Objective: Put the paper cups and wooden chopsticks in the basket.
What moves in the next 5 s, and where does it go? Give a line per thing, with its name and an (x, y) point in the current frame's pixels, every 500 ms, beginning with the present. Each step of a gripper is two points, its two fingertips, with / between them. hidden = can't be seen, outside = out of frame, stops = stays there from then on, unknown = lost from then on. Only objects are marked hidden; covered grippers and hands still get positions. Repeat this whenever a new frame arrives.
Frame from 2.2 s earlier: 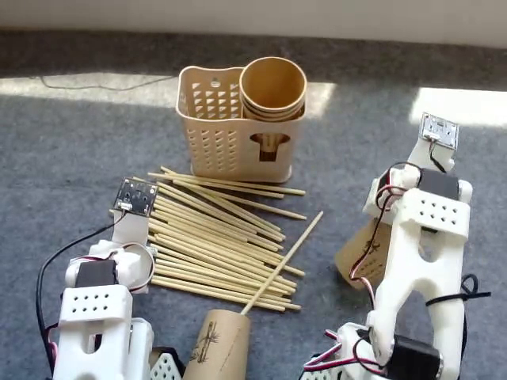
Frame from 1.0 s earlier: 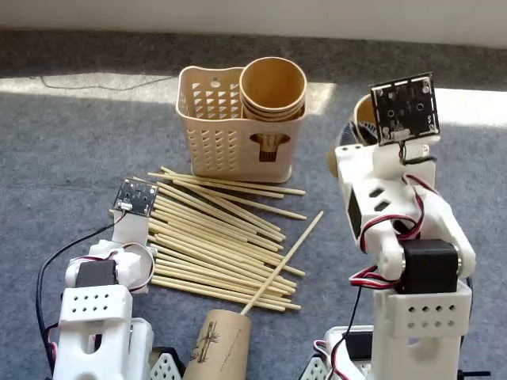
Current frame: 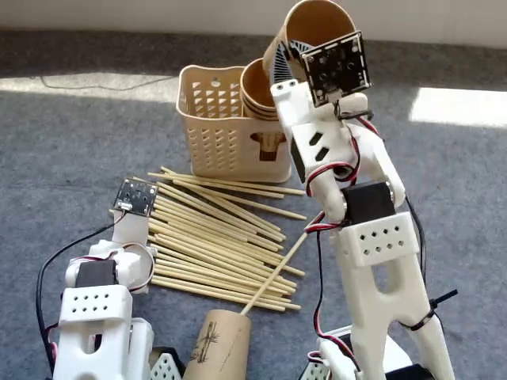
brown paper cup: (307, 44) (289, 63) (281, 74) (277, 82) (273, 90) stops
left gripper: (136, 263)/(144, 264) (136, 263)/(144, 264) (135, 263)/(143, 264) (133, 263)/(141, 264) (131, 263)/(139, 264) (101, 260)/(109, 260) (82, 260)/(90, 258) stops
right gripper: (280, 43)/(290, 41) (256, 64)/(266, 61) (247, 109)/(259, 104) (244, 157)/(258, 151) (240, 206)/(257, 198) (219, 305)/(231, 280) (214, 348)/(220, 312) (212, 354)/(220, 312) (215, 354)/(225, 311) (218, 347)/(238, 314) (218, 340)/(247, 318)

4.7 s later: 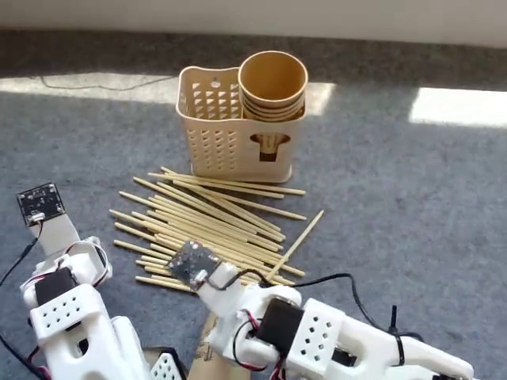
brown paper cup: (223, 351) (220, 352) (219, 353) (219, 353) (219, 353) (237, 319) (278, 262) (295, 246) (325, 286) (314, 300) (314, 298)
wooden chopstick: (284, 259) (284, 258) (284, 257) (284, 257) (284, 257) (282, 243) hidden (307, 204) hidden hidden hidden
right gripper: (219, 343)/(244, 315) (216, 338)/(249, 320) (213, 335)/(253, 327) (206, 336)/(250, 336) (206, 336)/(248, 336) (222, 294)/(262, 295) (268, 235)/(305, 241) (287, 216)/(323, 224) (305, 225)/(349, 225) (318, 235)/(364, 226) (328, 267)/(366, 249)

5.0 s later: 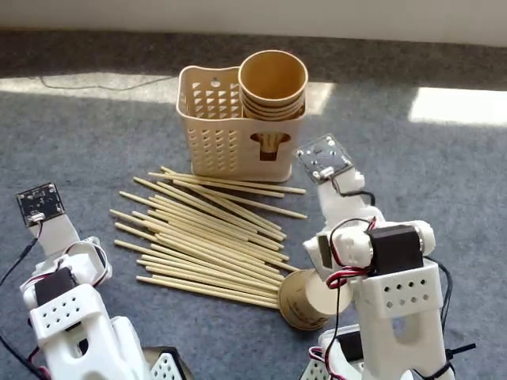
brown paper cup: (314, 298) (312, 298) (312, 267) (326, 231) (326, 231) (322, 230) (318, 229) (333, 213) (351, 189) (336, 157) (327, 120)
right gripper: (328, 267)/(366, 249) (325, 287)/(354, 264) (331, 218)/(356, 206) (345, 168)/(368, 163) (350, 214)/(378, 208) (342, 227)/(368, 218) (334, 241)/(358, 227) (351, 227)/(368, 218) (375, 203)/(383, 200) (367, 165)/(376, 161) (358, 133)/(370, 127)

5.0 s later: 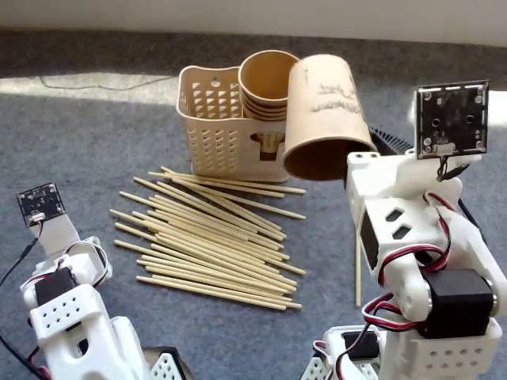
brown paper cup: (327, 120) (295, 78) (279, 97) (263, 183) (270, 216) (273, 236) (276, 234) (285, 224) (294, 214) (303, 174) (311, 115)
right gripper: (358, 133)/(370, 127) (325, 93)/(337, 87) (311, 97)/(324, 92) (303, 70)/(344, 66) (305, 154)/(344, 145) (301, 222)/(338, 211) (296, 249)/(327, 239) (305, 247)/(326, 239) (313, 245)/(325, 240) (317, 212)/(324, 207) (317, 159)/(325, 153)

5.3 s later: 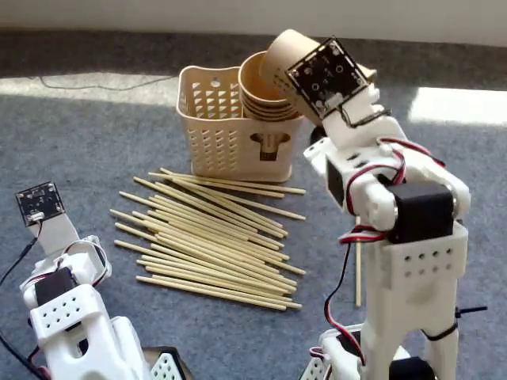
brown paper cup: (315, 79) (311, 77) (313, 73) (314, 67) (332, 108) (399, 211) (442, 269) (447, 263) (447, 264) (451, 263) (455, 260)
left gripper: (82, 260)/(90, 258) (82, 260)/(90, 258) (82, 260)/(90, 258) (82, 260)/(90, 258) (82, 260)/(90, 258) (82, 260)/(90, 258) (82, 260)/(90, 258) (82, 260)/(90, 258) (82, 260)/(90, 258) (82, 260)/(91, 257) (82, 250)/(96, 245)
right gripper: (318, 127)/(326, 120) (326, 112)/(334, 106) (325, 108)/(332, 102) (310, 100)/(317, 93) (318, 134)/(326, 129) (389, 231)/(397, 228) (432, 292)/(440, 292) (431, 298)/(447, 302) (429, 296)/(458, 303) (427, 286)/(460, 296) (425, 276)/(451, 285)

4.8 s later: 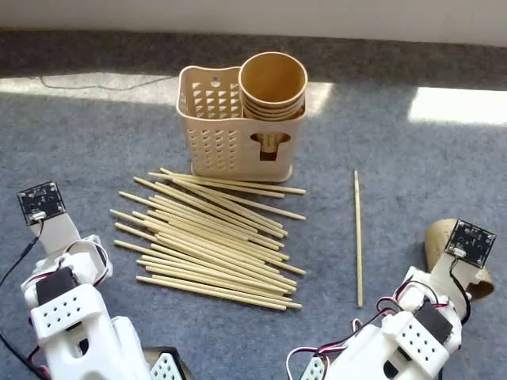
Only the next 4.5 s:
brown paper cup: (458, 260) (452, 260) (462, 253) (422, 239) (401, 244) (384, 258) (380, 261) (378, 263) (380, 249) (388, 226)
left gripper: (82, 258)/(92, 255) (81, 239)/(101, 231) (99, 230)/(129, 223) (116, 237)/(151, 234) (121, 252)/(157, 252) (122, 263)/(158, 264) stops
right gripper: (424, 280)/(455, 292) (427, 268)/(444, 275) (438, 266)/(446, 269) (410, 269)/(418, 267) (400, 276)/(408, 272) (393, 289)/(401, 284) (392, 291)/(399, 287) (391, 292)/(398, 287) (391, 279)/(398, 273) (396, 258)/(403, 253)

